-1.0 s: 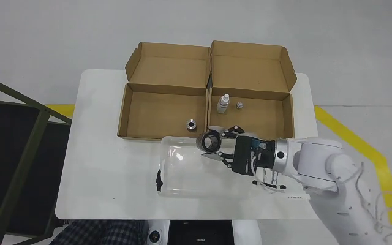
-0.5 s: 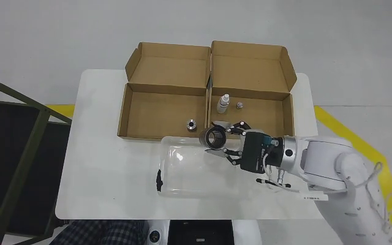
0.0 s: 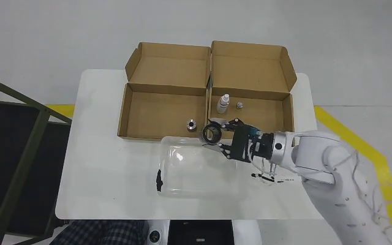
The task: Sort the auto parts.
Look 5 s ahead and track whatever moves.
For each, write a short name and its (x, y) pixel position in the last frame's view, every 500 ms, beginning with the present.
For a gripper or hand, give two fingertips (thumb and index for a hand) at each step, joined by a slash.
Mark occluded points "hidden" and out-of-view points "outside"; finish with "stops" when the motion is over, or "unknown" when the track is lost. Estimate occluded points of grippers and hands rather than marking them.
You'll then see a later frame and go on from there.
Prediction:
black cylindrical metal sleeve: (211, 134) (194, 127) (186, 112) (186, 107) (189, 108) (193, 108) stops
human hand: outside outside outside (36, 239)/(66, 227) (45, 234)/(72, 225) (48, 235)/(75, 225) (34, 243)/(58, 234) outside outside outside outside
robot's right gripper: (203, 146)/(209, 122) (188, 139)/(192, 118) (178, 120)/(184, 101) (181, 113)/(188, 98) (184, 113)/(191, 98) (185, 114)/(192, 100) (179, 119)/(192, 90) (183, 133)/(200, 91) (213, 134)/(236, 94) (246, 138)/(276, 105) (273, 148)/(308, 120)

